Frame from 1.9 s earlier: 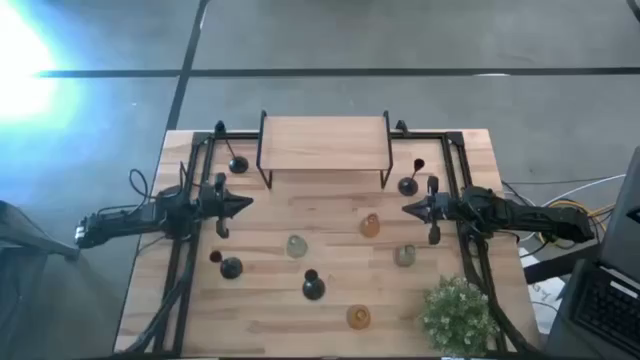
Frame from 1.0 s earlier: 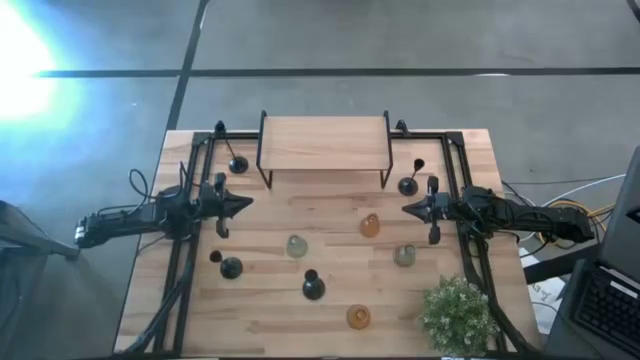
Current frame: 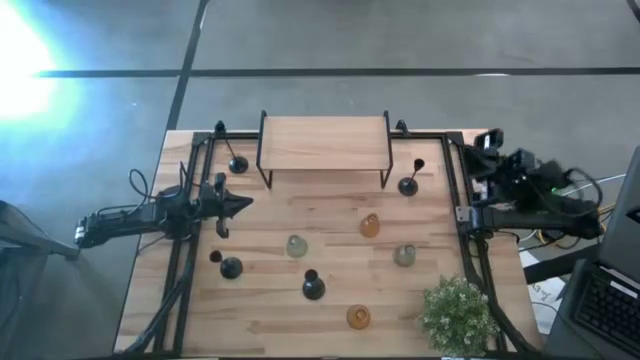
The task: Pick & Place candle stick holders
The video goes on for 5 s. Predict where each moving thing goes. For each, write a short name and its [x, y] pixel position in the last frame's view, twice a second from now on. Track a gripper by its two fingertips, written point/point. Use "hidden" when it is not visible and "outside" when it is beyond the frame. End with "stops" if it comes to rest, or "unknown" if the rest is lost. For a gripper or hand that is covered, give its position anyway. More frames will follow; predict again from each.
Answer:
black candlestick holder: [411, 179] [411, 179] [411, 179] [411, 179] [411, 179] [411, 179] [411, 179] [412, 178] [410, 172] [411, 135] [394, 103]
robot's right gripper: [456, 146]/[456, 146] [412, 178]/[412, 178] [414, 183]/[414, 183] [416, 187]/[420, 185] [414, 180]/[425, 177] [409, 175]/[418, 174] [409, 171]/[417, 169] [411, 169]/[412, 169] [410, 163]/[410, 163] [418, 127]/[419, 127] [391, 93]/[391, 93]

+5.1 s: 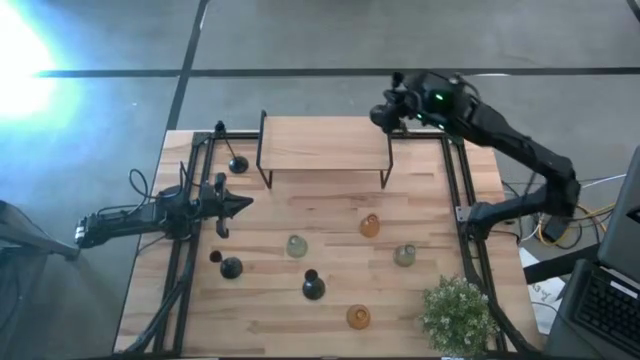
black candlestick holder: [385, 100] [372, 101] [371, 114] stops
robot's right gripper: [384, 93]/[384, 93] [365, 94]/[365, 94] [365, 106]/[365, 106] [369, 108]/[369, 108] [368, 109]/[370, 108] [364, 112]/[372, 106] [381, 118]/[391, 110] [402, 149]/[407, 142] [424, 200]/[427, 196] [421, 237]/[426, 232] [415, 246]/[420, 242]

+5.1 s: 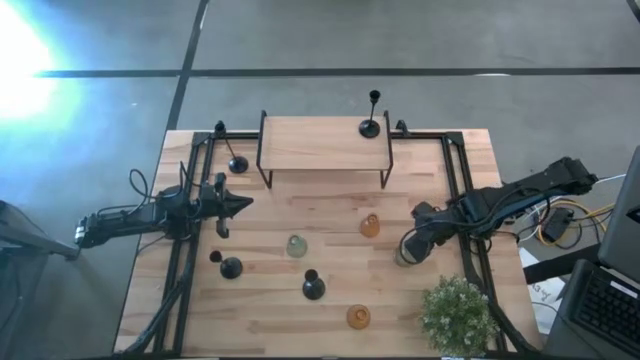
green glass candle holder: [404, 256] [405, 250] [405, 243] [406, 237] [383, 192] [359, 163] [349, 151] [352, 145] stops
robot's right gripper: [414, 247]/[419, 243] [409, 250]/[413, 246] [410, 250]/[411, 249] [416, 232]/[417, 232] [388, 176]/[389, 176] [364, 157]/[365, 156] [353, 147]/[354, 146] [358, 140]/[359, 140] [352, 138]/[353, 138] stops

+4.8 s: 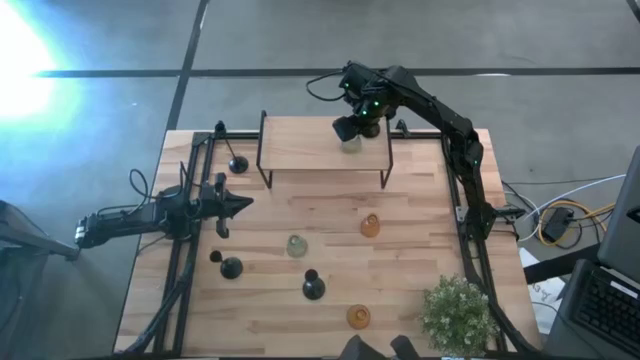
robot's left gripper: [254, 202]/[254, 202] [254, 202]/[254, 202] [254, 202]/[254, 202] [254, 202]/[254, 202] [254, 202]/[254, 202] [254, 202]/[254, 202] [254, 202]/[254, 202] [254, 202]/[254, 202] [253, 198]/[253, 198] [249, 187]/[249, 187] [244, 181]/[244, 181]
robot's right gripper: [355, 134]/[356, 134] [351, 137]/[358, 134] [351, 135]/[360, 130] [352, 130]/[362, 126] [353, 133]/[363, 128] [364, 131]/[373, 127] [381, 152]/[386, 146] [405, 180]/[406, 176] [421, 185]/[421, 185] [430, 185]/[430, 185] [429, 178]/[429, 178]

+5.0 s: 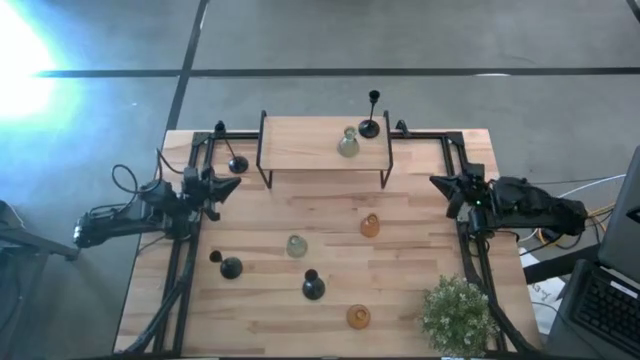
robot's left gripper: [244, 181]/[244, 181] [228, 153]/[228, 153] [229, 186]/[229, 187] [210, 225]/[210, 225] [208, 247]/[208, 247] [248, 239]/[248, 240] [277, 226]/[277, 232] [289, 224]/[291, 237] [293, 225]/[294, 238] [297, 227]/[297, 240] [298, 230]/[298, 239]
robot's right gripper: [429, 178]/[429, 178] [420, 185]/[420, 185] [416, 191]/[416, 191] stops

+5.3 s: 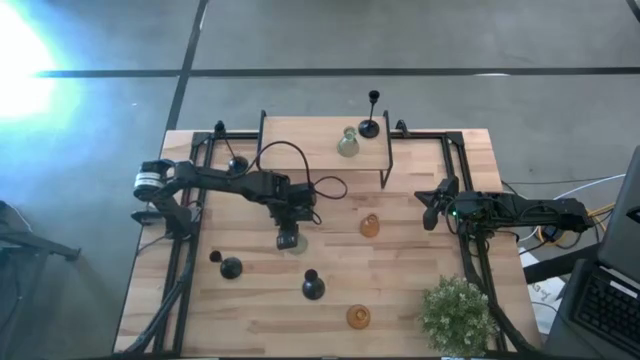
green glass candle holder: [297, 243] [292, 233] [298, 173] [304, 142] [308, 136] [304, 136] [304, 137] [304, 139] stops
robot's left gripper: [298, 233]/[298, 235] [292, 219]/[292, 221] [288, 156]/[288, 157] [297, 138]/[298, 139] [301, 126]/[302, 128] [298, 126]/[299, 128] [298, 128]/[299, 129] [298, 126]/[300, 129] [296, 125]/[299, 130] [296, 125]/[299, 130] [296, 115]/[299, 120]

